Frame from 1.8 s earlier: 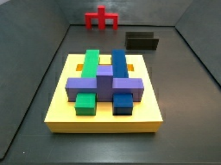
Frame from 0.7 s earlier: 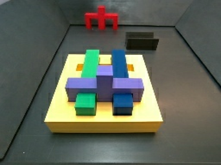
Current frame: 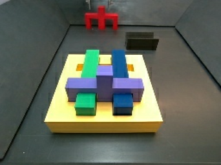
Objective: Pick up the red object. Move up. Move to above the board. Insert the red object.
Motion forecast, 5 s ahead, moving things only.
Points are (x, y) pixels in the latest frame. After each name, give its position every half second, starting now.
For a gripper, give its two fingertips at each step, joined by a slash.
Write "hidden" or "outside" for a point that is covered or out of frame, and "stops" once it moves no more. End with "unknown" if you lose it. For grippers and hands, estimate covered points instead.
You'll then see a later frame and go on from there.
red three-pronged block: (102, 18) (102, 18) (102, 18) (102, 17) (101, 17) (101, 16) (101, 14) (99, 10) (99, 8) hidden hidden
robot gripper: (90, 10)/(108, 9) (89, 11)/(108, 11) (89, 12)/(107, 12) (89, 13)/(107, 14) (93, 12)/(106, 12) (96, 11)/(106, 11) (96, 8)/(105, 9) (95, 5)/(104, 5) (94, 2)/(103, 3) outside outside

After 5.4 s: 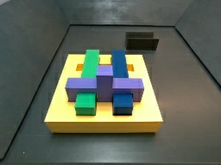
red three-pronged block: hidden hidden (106, 0) (106, 2) (107, 11) (107, 21) (106, 33) (106, 40) (107, 40) (107, 40) (108, 39)
robot gripper: outside outside outside outside outside (98, 15)/(117, 14) (97, 26)/(115, 24) (98, 33)/(115, 32) (98, 33)/(116, 33) (99, 33)/(116, 32) (99, 31)/(116, 31)

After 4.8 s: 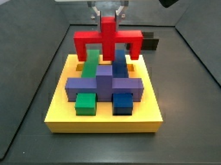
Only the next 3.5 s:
red three-pronged block: (108, 39) (107, 38) (106, 39) (106, 40) (104, 42) (104, 48) (104, 52) (106, 56)
robot gripper: (100, 32)/(117, 32) (99, 30)/(116, 30) (98, 32)/(115, 32) (97, 33)/(114, 33) (95, 35)/(112, 35) (96, 41)/(112, 41) (96, 46)/(112, 46) (99, 51)/(114, 51)

